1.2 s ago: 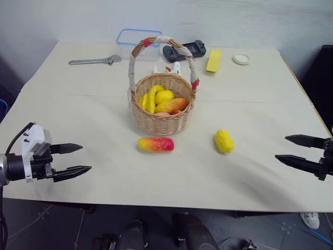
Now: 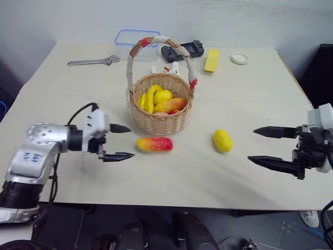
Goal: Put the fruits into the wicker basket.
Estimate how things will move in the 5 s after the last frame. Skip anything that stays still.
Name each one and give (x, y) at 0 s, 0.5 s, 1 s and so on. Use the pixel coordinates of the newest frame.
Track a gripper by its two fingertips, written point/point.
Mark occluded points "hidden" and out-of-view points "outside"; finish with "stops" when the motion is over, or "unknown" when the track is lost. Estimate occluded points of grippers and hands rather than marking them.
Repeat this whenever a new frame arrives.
red and yellow mango: (156, 144) (155, 138) (155, 129) (160, 113) (167, 99) (165, 105) (165, 105) (165, 105) (160, 104) stops
yellow lemon: (223, 141) (223, 141) (223, 141) (223, 141) (223, 141) (223, 141) (224, 140) (222, 137) (181, 98) (170, 89) (168, 90)
wicker basket: (162, 96) (162, 96) (162, 96) (162, 96) (162, 96) (162, 96) (162, 96) (162, 96) (157, 95) stops
left gripper: (132, 131)/(135, 155) (142, 126)/(145, 148) (148, 121)/(152, 140) (156, 107)/(161, 123) (160, 88)/(167, 104) (157, 99)/(160, 124) (161, 122)/(158, 151) (163, 119)/(161, 147) (136, 107)/(142, 132) (132, 99)/(140, 123) (135, 92)/(144, 117)
right gripper: (253, 131)/(247, 157) (241, 131)/(236, 160) (235, 135)/(231, 165) (235, 126)/(227, 155) (251, 115)/(235, 138) (257, 131)/(239, 146) (236, 139)/(221, 150) (223, 133)/(211, 141) (183, 95)/(171, 106) (179, 83)/(166, 94) (186, 80)/(171, 89)

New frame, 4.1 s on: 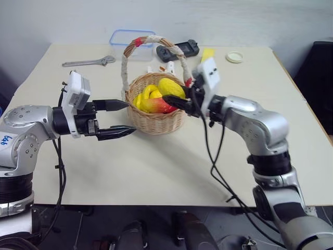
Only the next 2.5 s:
red and yellow mango: (159, 104) (159, 104) (159, 104) (159, 104) (200, 110) (241, 116)
yellow lemon: (172, 89) (170, 89) (168, 90) (166, 90) (209, 97) (251, 104)
wicker basket: (155, 94) (155, 94) (155, 94) (155, 94) (198, 99) (241, 103)
left gripper: (130, 105)/(137, 129) (132, 98)/(141, 122) (135, 91)/(144, 115) (137, 85)/(147, 110) (143, 89)/(152, 113) (149, 92)/(156, 117)
right gripper: (173, 86)/(162, 97) (181, 83)/(167, 93) (188, 80)/(172, 88) (192, 73)/(174, 81) (236, 82)/(223, 88) (279, 91)/(271, 94)

